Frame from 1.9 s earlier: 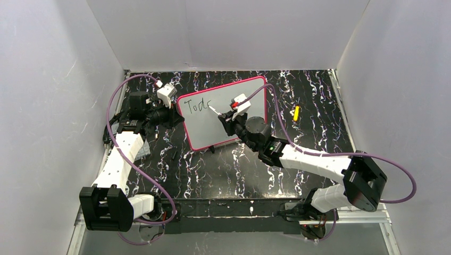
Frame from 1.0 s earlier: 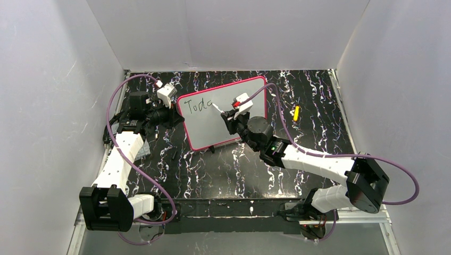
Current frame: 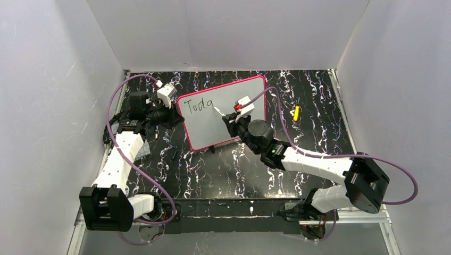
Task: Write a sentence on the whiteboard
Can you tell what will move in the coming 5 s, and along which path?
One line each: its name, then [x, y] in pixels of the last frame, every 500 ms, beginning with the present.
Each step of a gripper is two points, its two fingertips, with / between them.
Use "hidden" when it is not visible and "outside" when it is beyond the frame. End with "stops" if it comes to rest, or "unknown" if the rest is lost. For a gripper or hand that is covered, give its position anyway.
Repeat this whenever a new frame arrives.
white marker pen: [223, 116] [225, 113] [226, 112] [227, 111] [228, 111] [229, 112] [229, 114] [230, 114] [230, 108] stops
robot's right gripper: [224, 115]/[225, 114] [228, 110]/[229, 110] [226, 112]/[227, 111] [228, 115]/[230, 114] [231, 111]/[233, 111] [230, 112]/[231, 111] [228, 121]/[229, 120] [231, 114]/[232, 113] [232, 105]/[233, 104] stops

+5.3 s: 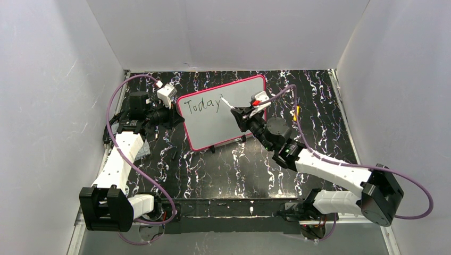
white marker pen: [232, 108] [238, 106] [239, 105] [238, 105] [237, 107] [237, 110] [239, 113] [238, 115] [237, 115] [228, 124] [222, 130]
robot's right gripper: [233, 108]/[234, 107] [240, 106]/[241, 105] [239, 105]/[240, 104] [239, 106]/[240, 105] [238, 107]/[239, 107] [237, 110]/[238, 110] [240, 112]/[241, 111] [238, 114]/[240, 114] [239, 113]/[240, 112] [228, 127]/[229, 127] [219, 127]/[220, 126]

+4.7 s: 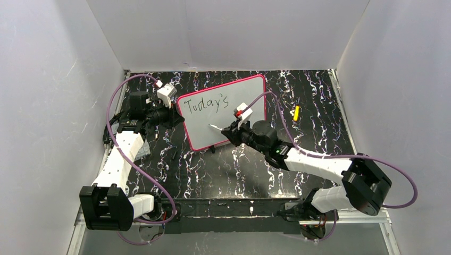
white marker pen: [222, 130] [221, 131] [221, 131] [221, 129] [222, 127] [224, 129] [224, 129] [225, 125] stops
robot's right gripper: [222, 129]/[223, 129] [219, 127]/[220, 126] [221, 130]/[222, 129] [221, 129]/[222, 128] [222, 126]/[223, 125] [224, 129]/[225, 128] [225, 128]/[227, 128] [225, 124]/[227, 123] [229, 121]/[231, 120] [229, 124]/[231, 124] [228, 126]/[229, 125]

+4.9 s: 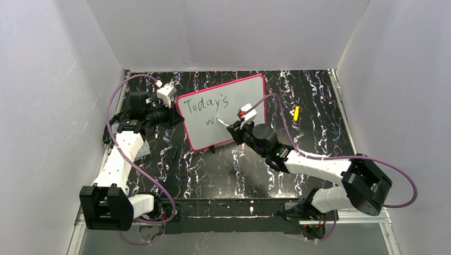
white marker pen: [228, 126] [226, 127] [229, 128] [229, 125] [229, 124] [230, 126] [231, 129] [232, 126] [234, 124] stops
robot's right gripper: [228, 126]/[229, 125] [226, 126]/[228, 126] [230, 128]/[231, 128] [229, 124]/[230, 124] [229, 123]/[230, 122] [231, 124]/[232, 123] [232, 128]/[233, 127] [232, 125]/[233, 125] [235, 123]/[236, 123] stops

